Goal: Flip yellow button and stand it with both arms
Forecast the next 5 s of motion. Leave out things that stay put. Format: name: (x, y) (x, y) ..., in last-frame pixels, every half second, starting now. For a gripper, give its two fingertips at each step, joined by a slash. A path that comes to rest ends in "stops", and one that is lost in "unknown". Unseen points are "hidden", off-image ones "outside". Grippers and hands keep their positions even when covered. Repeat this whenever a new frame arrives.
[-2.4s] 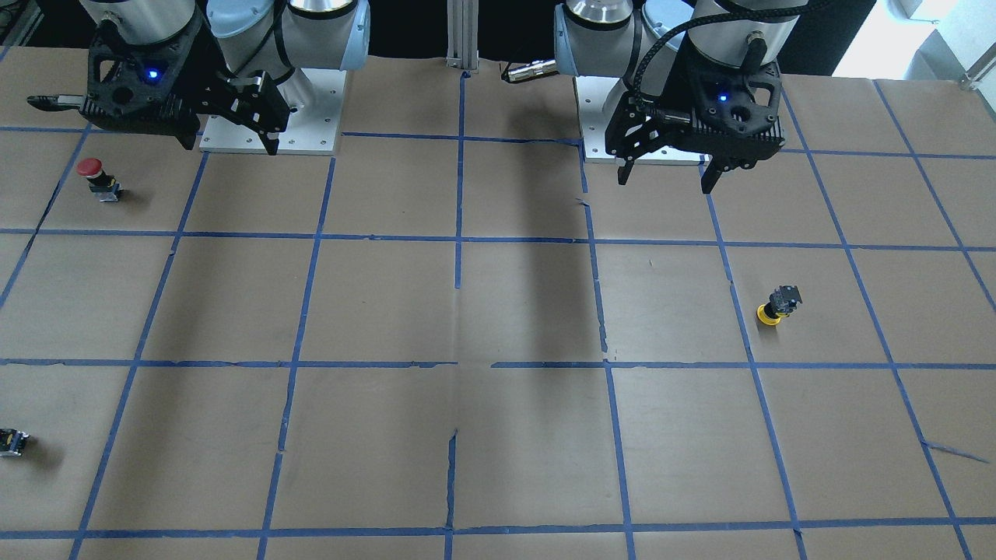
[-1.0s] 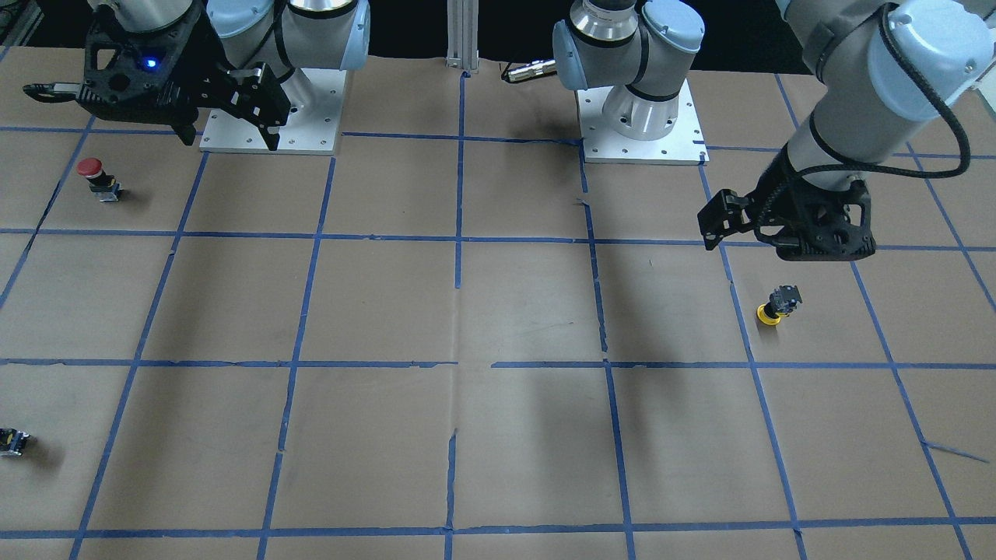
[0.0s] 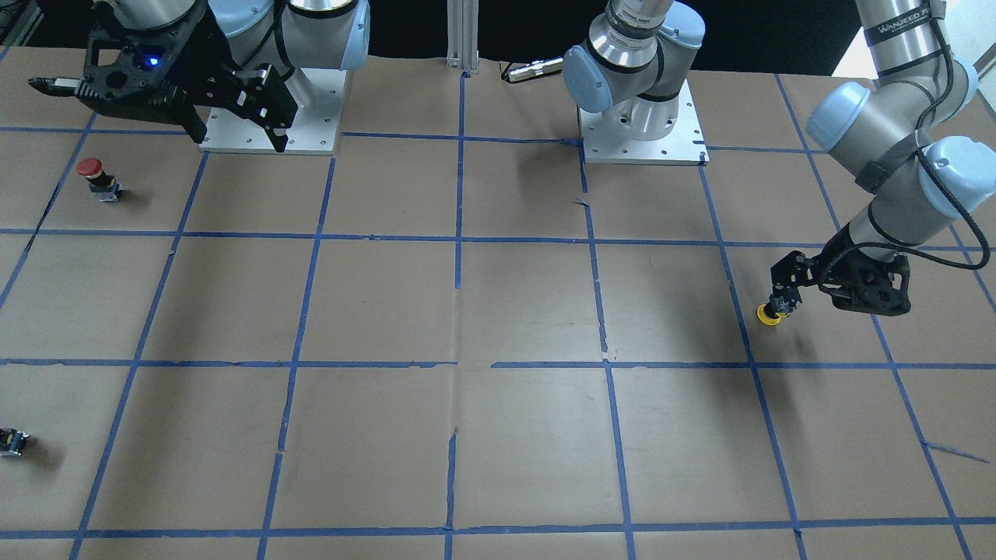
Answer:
yellow push button: (778, 305) (778, 305) (747, 303) (712, 300) (648, 275) (536, 213) (424, 151) (396, 120) (388, 107) (382, 99) (381, 98)
robot's left gripper: (829, 301)/(775, 294) (804, 296)/(754, 289) (792, 298)/(762, 294) (779, 304)/(760, 300) (642, 274)/(626, 264) (499, 219)/(488, 203) (433, 152)/(425, 127) (411, 121)/(404, 91) (402, 109)/(394, 80) stops
robot's right gripper: (278, 143)/(205, 136) (300, 145)/(233, 133) (299, 144)/(233, 131) (300, 145)/(234, 132) (297, 153)/(237, 134) (299, 163)/(263, 135) (298, 156)/(288, 119) (318, 147)/(317, 104) (329, 139)/(329, 95) (344, 133)/(340, 89) (353, 123)/(351, 86)

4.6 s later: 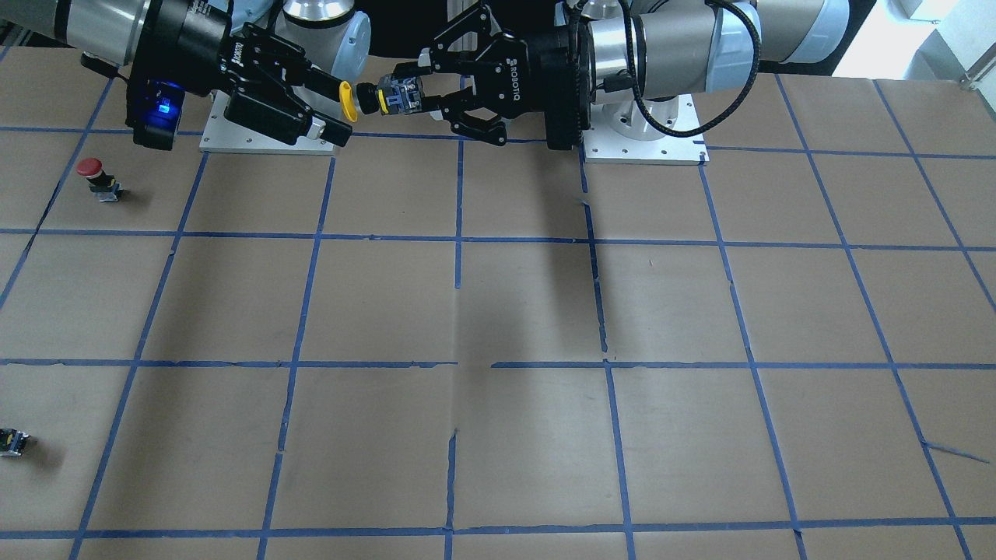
yellow push button: (381, 98) (381, 98) (381, 98) (381, 98) (381, 97) (381, 96) (382, 96) (382, 96) (383, 96) (336, 119) (263, 154)
robot's left gripper: (400, 103)/(392, 73) (400, 104)/(392, 74) (400, 103)/(392, 74) (400, 102)/(392, 73) (399, 102)/(391, 72) (399, 103)/(391, 73) (400, 103)/(391, 74) (400, 104)/(391, 74) (402, 107)/(391, 72) (419, 126)/(396, 47) (445, 159)/(401, 88)
robot's right gripper: (345, 131)/(341, 88) (354, 122)/(353, 85) (354, 123)/(353, 84) (346, 124)/(340, 76) (347, 118)/(342, 71) (352, 118)/(350, 73) (360, 110)/(358, 80) (362, 105)/(360, 84) (361, 104)/(360, 83) (352, 112)/(352, 91) (284, 161)/(278, 147)

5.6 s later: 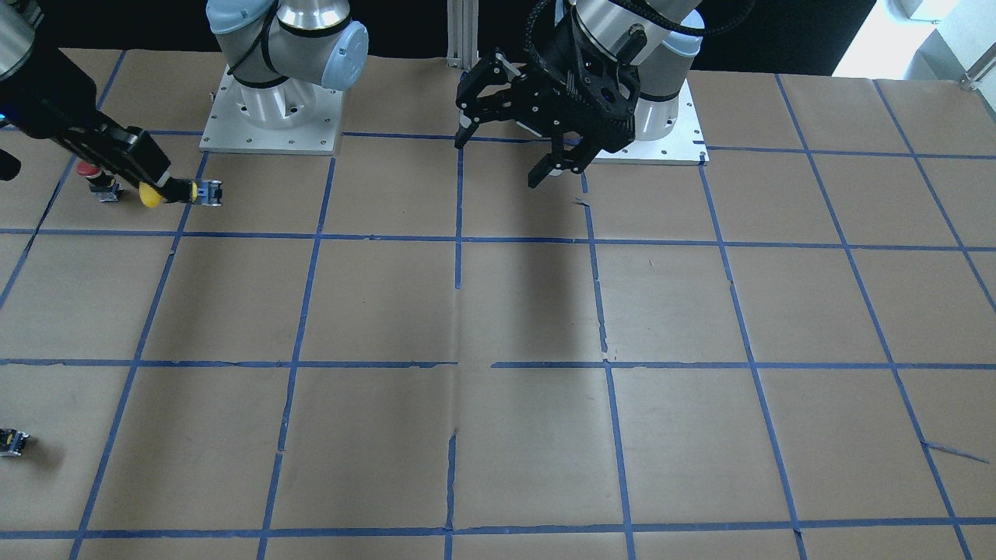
yellow push button: (182, 193) (132, 227) (82, 261) (32, 295) (35, 308) (41, 312) (49, 310) (55, 308) (58, 306) stops
robot's left gripper: (525, 182)/(459, 146) (647, 171)/(572, 162) (706, 197)/(632, 195) stops
robot's right gripper: (176, 193)/(153, 187) (82, 247)/(53, 240) (38, 274)/(9, 267) (32, 300)/(5, 292) (38, 312)/(11, 305) (49, 314)/(22, 307) (54, 312)/(28, 304) (58, 310)/(31, 302) (79, 305)/(35, 293) (77, 306)/(27, 291) (62, 295)/(7, 279)

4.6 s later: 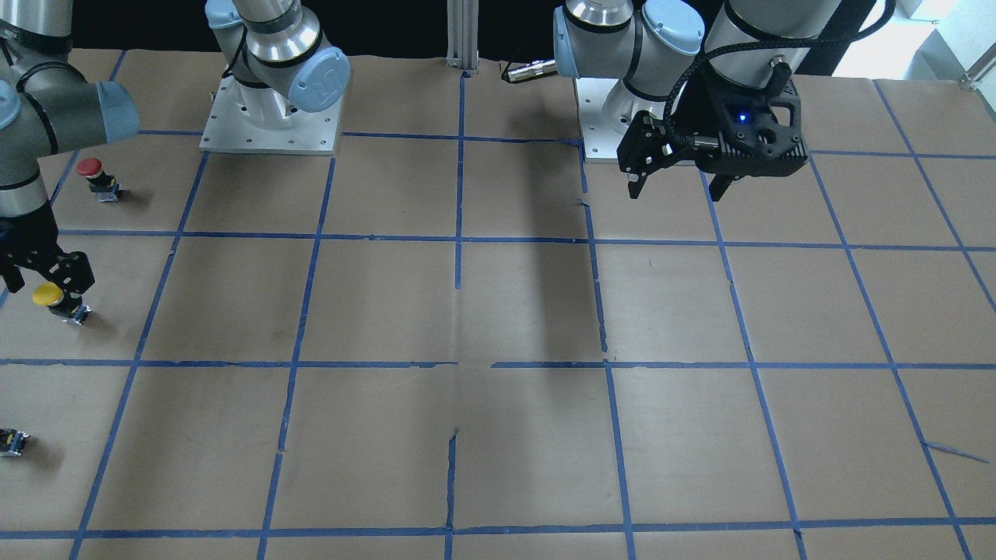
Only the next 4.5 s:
robot's right gripper: (76, 305)/(24, 291) (57, 291)/(2, 274) (32, 265)/outside (105, 243)/(41, 228) (229, 182)/(160, 173) (240, 154)/(171, 146) (256, 145)/(186, 139) (269, 141)/(197, 137) stops

